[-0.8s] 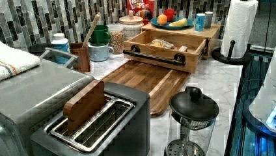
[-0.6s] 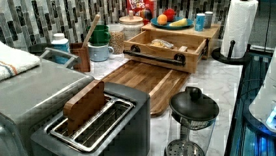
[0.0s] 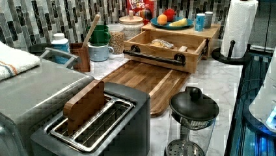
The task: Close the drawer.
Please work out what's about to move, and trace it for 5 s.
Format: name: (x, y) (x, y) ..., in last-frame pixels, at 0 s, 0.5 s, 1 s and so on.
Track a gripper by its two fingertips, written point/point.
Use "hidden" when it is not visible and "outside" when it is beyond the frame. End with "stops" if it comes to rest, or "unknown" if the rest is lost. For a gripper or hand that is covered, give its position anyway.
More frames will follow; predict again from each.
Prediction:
wooden drawer with black handle: (166, 50) (166, 50) (166, 50) (166, 50) (166, 50) (166, 50) (166, 50) (166, 50) (167, 49) (170, 47) (174, 43)
black robot gripper: outside outside (128, 19)/(132, 18) (125, 26)/(127, 25) (129, 39)/(130, 38) (134, 52)/(135, 51) (139, 65)/(141, 64) (146, 64)/(147, 63) (151, 62)/(152, 61) (155, 60)/(157, 59) (162, 54)/(163, 53)

